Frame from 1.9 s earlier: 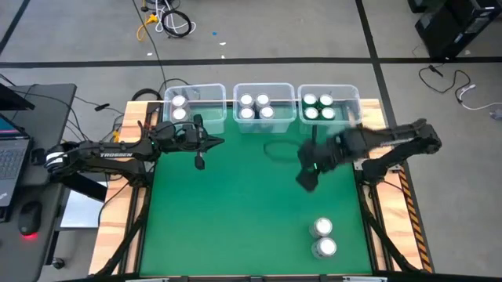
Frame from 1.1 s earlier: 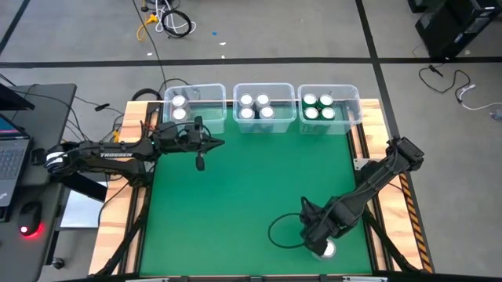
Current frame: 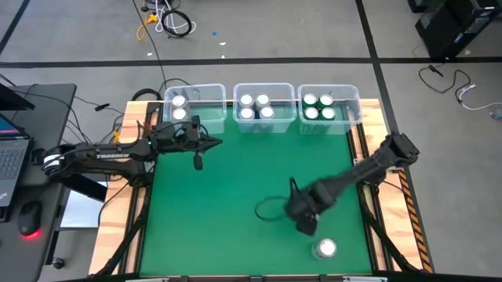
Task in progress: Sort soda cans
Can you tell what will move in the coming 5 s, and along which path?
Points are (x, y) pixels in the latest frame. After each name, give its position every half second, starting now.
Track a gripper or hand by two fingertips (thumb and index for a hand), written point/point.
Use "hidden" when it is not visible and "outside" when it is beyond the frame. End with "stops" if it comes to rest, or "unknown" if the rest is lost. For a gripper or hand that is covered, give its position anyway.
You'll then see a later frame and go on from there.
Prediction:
silver soda can: (307, 215) (269, 163) (252, 160) (238, 157) (235, 154) stops
robot's left gripper: (223, 140)/(223, 141) (208, 139)/(208, 140) (196, 138)/(196, 138) (190, 139)/(190, 139) (190, 140)/(190, 140) (191, 139)/(191, 139) (203, 136)/(203, 136) (203, 132)/(203, 132) (218, 132)/(218, 132) (227, 141)/(228, 145) (229, 143)/(233, 154)
robot's right gripper: (310, 223)/(316, 208) (275, 169)/(279, 155) (247, 152)/(249, 138) (244, 160)/(245, 147) (237, 160)/(239, 145) (242, 157)/(243, 143) (240, 139)/(240, 138) (242, 139)/(242, 139) (265, 137)/(265, 137) (272, 139)/(272, 139) (272, 136)/(272, 136)

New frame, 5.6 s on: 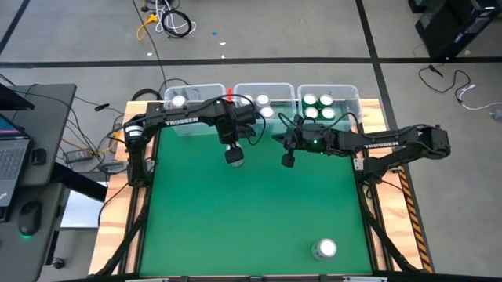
silver soda can: (235, 154) (233, 154) (232, 154) (230, 151) (226, 143) (212, 118) (198, 99) (195, 97) (196, 100) (198, 105) (197, 107)
robot's left gripper: (231, 142)/(236, 156) (232, 140)/(236, 155) (229, 138)/(234, 153) (229, 142)/(232, 157) (225, 134)/(227, 148) (207, 105)/(209, 120) (192, 89)/(197, 102) (193, 88)/(198, 100) (194, 91)/(199, 102) (196, 96)/(200, 107) (194, 98)/(198, 109)
robot's right gripper: (272, 137)/(272, 137) (272, 138)/(272, 138) (272, 139)/(272, 139) (269, 142)/(269, 142) (269, 142)/(269, 142) (268, 143)/(268, 143) (267, 143)/(267, 143) (266, 144)/(266, 144) (266, 146)/(266, 146) stops

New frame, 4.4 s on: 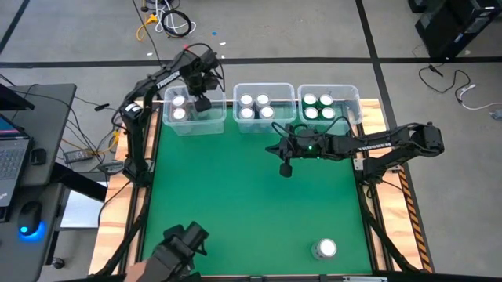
human hand: (163, 268)/(157, 251) (163, 267)/(156, 248) (162, 266)/(153, 244) (165, 267)/(156, 247) (167, 266)/(159, 250) (169, 265)/(160, 253) (173, 267)/(162, 257) (180, 275)/(174, 263) (178, 277)/(171, 263) (177, 276)/(170, 262) outside
robot's left gripper: (196, 95)/(201, 106) (194, 98)/(199, 109) (187, 91)/(193, 105) (188, 94)/(194, 108) (192, 96)/(196, 111) (191, 95)/(195, 109) (191, 91)/(196, 106) (204, 96)/(209, 108) (203, 110)/(204, 111) stops

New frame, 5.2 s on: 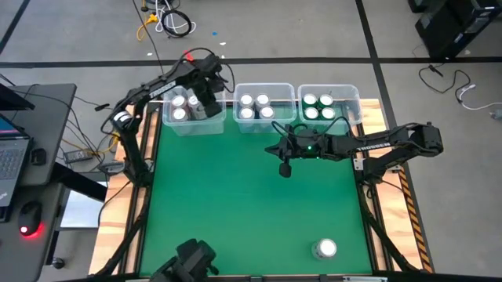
silver soda can: (324, 248) (324, 248) (324, 248) (324, 248) (324, 248) (325, 250) (326, 252) (324, 254) (321, 254) (317, 256) (307, 257)
robot's left gripper: (212, 105)/(212, 105) (226, 116)/(226, 116) (226, 135)/(226, 135) (227, 139)/(227, 140) stops
robot's right gripper: (265, 150)/(265, 149) (264, 149)/(264, 148) (279, 170)/(279, 165) (301, 212)/(304, 202) (316, 235)/(322, 224) (323, 245)/(331, 234) (325, 254)/(332, 245) (326, 258)/(331, 248) (321, 253)/(326, 243) (314, 245)/(315, 244) (313, 243)/(313, 243)

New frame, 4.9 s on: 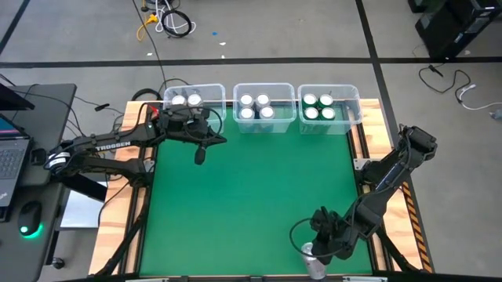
silver soda can: (313, 261) (285, 252) (256, 254) (232, 256) (221, 255) (222, 244) (223, 232) (228, 224) (242, 220) (258, 215) (271, 212)
robot's left gripper: (227, 140)/(227, 140) (227, 139)/(227, 140) (228, 155)/(228, 155) (209, 218)/(209, 218) (213, 261)/(213, 261) (228, 251)/(228, 251) (244, 209)/(244, 209) (220, 228)/(220, 228) (225, 240)/(225, 240) (228, 219)/(228, 219) (226, 220)/(226, 220)
robot's right gripper: (314, 244)/(314, 244) (303, 227)/(303, 227) (273, 252)/(273, 252) (260, 241)/(260, 241) (256, 233)/(256, 233) (255, 231)/(255, 231) (255, 230)/(255, 230) (249, 226)/(249, 226) (248, 225)/(248, 225) (247, 210)/(255, 201) (258, 204)/(270, 196)

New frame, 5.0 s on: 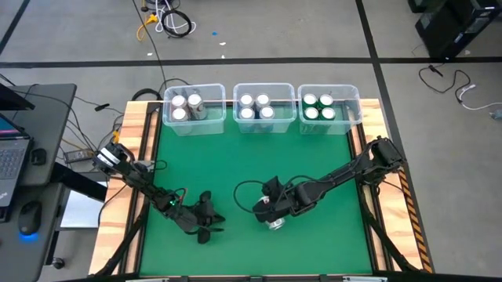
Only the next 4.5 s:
silver soda can: (271, 212) (265, 215) (261, 217) (257, 219) (254, 221) (254, 220) (254, 218) (249, 216) (235, 198) (228, 190)
robot's left gripper: (226, 220)/(226, 220) (226, 222)/(226, 222) (226, 223)/(226, 223) (230, 226)/(230, 226) (239, 226)/(239, 226) (242, 223)/(242, 223) (244, 219)/(244, 219) (235, 209)/(235, 209) (218, 194)/(218, 194) (218, 188)/(218, 188)
robot's right gripper: (258, 204)/(270, 196) (255, 207)/(264, 196) (247, 211)/(257, 200) (249, 218)/(258, 209) (245, 222)/(253, 211) (243, 227)/(251, 212) (244, 227)/(249, 211) (240, 223)/(244, 208) (230, 208)/(234, 191) (223, 196)/(227, 181)

